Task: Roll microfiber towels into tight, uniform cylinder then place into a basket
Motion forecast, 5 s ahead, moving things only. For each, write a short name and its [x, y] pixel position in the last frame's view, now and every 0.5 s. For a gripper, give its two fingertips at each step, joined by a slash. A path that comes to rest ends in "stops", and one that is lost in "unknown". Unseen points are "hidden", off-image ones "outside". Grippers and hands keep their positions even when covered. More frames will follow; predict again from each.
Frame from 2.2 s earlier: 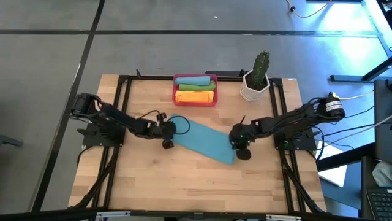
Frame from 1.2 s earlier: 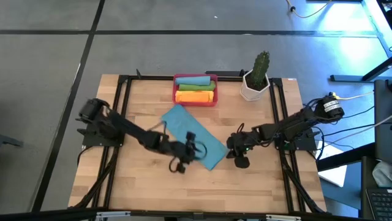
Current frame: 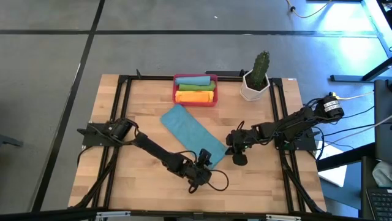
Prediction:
blue microfiber towel: [194, 136] [194, 136] [192, 137] [189, 140] [187, 140] [187, 140] [188, 150] [190, 159] [189, 152] [189, 147] [189, 147]
robot's left gripper: [212, 163]/[209, 170] [211, 166]/[210, 169] [206, 169]/[206, 169] [197, 173]/[197, 173] [193, 165]/[193, 165] [193, 166]/[193, 166] [189, 184]/[189, 184] [181, 179]/[181, 179] [176, 143]/[176, 143] [180, 131]/[180, 131] [180, 123]/[181, 128]
robot's right gripper: [226, 155]/[226, 154] [224, 154]/[224, 154] [224, 162]/[222, 157] [220, 171]/[216, 162] [212, 173]/[208, 164] [213, 172]/[211, 168] [212, 187]/[212, 187] [205, 180]/[205, 180] [201, 141]/[201, 141] [203, 133]/[203, 133] [204, 127]/[204, 123]

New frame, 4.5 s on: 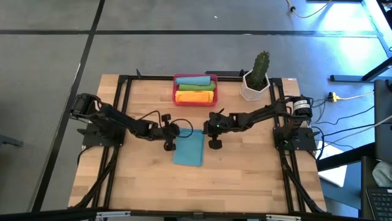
blue microfiber towel: [189, 147] [189, 147] [189, 147] [189, 147] [189, 147] [189, 147] [189, 146] [189, 144] [188, 148] [189, 152] [191, 156]
robot's left gripper: [180, 131]/[180, 131] [180, 123]/[181, 128] [180, 149]/[179, 154] [176, 163]/[173, 169] [176, 157]/[172, 166] [176, 157]/[172, 165] [178, 156]/[174, 162] [177, 155]/[174, 158] [181, 164]/[181, 164] [179, 173]/[179, 173] [183, 177]/[183, 177]
robot's right gripper: [203, 133]/[203, 133] [204, 127]/[204, 123] [206, 155]/[203, 148] [206, 166]/[203, 157] [205, 167]/[201, 156] [203, 167]/[199, 157] [203, 162]/[200, 156] [202, 160]/[201, 156] [202, 158]/[202, 158] [206, 171]/[206, 171] [210, 172]/[210, 172]

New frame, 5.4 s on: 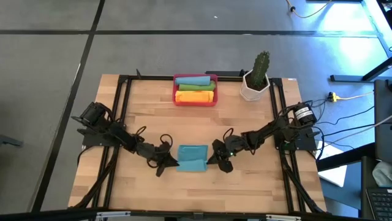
blue microfiber towel: [192, 158] [193, 158] [193, 158] [193, 157] [194, 157] [195, 157] [196, 155] [197, 153] [198, 155] [199, 158] [201, 155]
robot's left gripper: [179, 165]/[179, 165] [180, 163]/[180, 163] [179, 163]/[178, 167] [177, 153]/[176, 159] [176, 148]/[174, 156] [184, 161]/[181, 166] [185, 158]/[181, 163] [188, 158]/[185, 161] [186, 163]/[186, 163] [186, 165]/[186, 165] [187, 161]/[187, 161]
robot's right gripper: [207, 164]/[207, 164] [210, 161]/[210, 161] [210, 161]/[210, 157] [210, 157]/[210, 151] [212, 162]/[210, 155] [210, 167]/[206, 159] [209, 165]/[205, 158] [207, 162]/[205, 158] [208, 163]/[208, 163] [210, 167]/[210, 166] [213, 163]/[213, 163]

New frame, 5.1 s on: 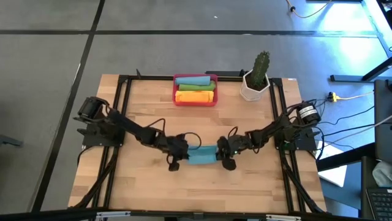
blue microfiber towel: [202, 154] [201, 146] [199, 143] [197, 143] [196, 141] [195, 140] stops
robot's left gripper: [188, 160]/[188, 160] [190, 149]/[190, 149] [188, 148]/[188, 148] [189, 151]/[189, 151] [184, 145]/[184, 145] [185, 144]/[185, 144] [186, 144]/[186, 144] [188, 133]/[187, 138] [192, 143]/[190, 150] [195, 141]/[190, 149] [190, 138]/[183, 145]
robot's right gripper: [214, 161]/[214, 161] [214, 151]/[214, 151] [213, 148]/[213, 146] [213, 146]/[213, 136] [214, 145]/[214, 136] [201, 147]/[200, 140] [195, 136]/[196, 134] [197, 136]/[197, 135] stops

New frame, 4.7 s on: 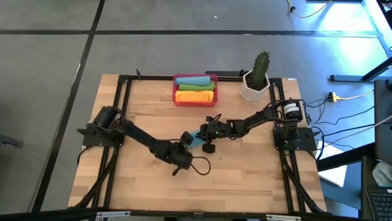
blue microfiber towel: [196, 138] [196, 138] [196, 137] [197, 137] [197, 137] [197, 135] [199, 107] [199, 96] [198, 86] stops
robot's left gripper: [191, 139]/[185, 147] [190, 138]/[184, 144] [187, 140]/[187, 141] [187, 140]/[187, 141] [187, 140]/[187, 141] [188, 138]/[188, 138] [187, 111]/[187, 111] [189, 85]/[189, 85] [187, 84]/[187, 84] [185, 84]/[184, 87] [185, 88]/[183, 94]
robot's right gripper: [197, 138]/[197, 137] [197, 138]/[197, 137] [198, 134]/[199, 132] [204, 148]/[202, 139] [207, 139]/[206, 130] [206, 133]/[206, 132] [209, 106]/[209, 106] [212, 85]/[212, 85] [210, 85]/[210, 84] [210, 89]/[211, 84] [211, 90]/[213, 83]

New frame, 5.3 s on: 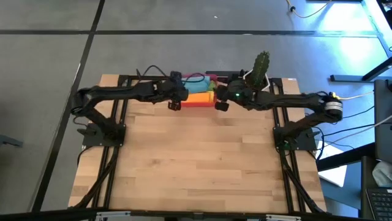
robot's left gripper: [184, 86]/[183, 93] [174, 99]/[174, 107] [156, 108]/[156, 116] [158, 117]/[157, 124] stops
robot's right gripper: [213, 88]/[216, 80] [233, 103]/[233, 97] [255, 115]/[255, 110] [246, 124]/[246, 120] stops

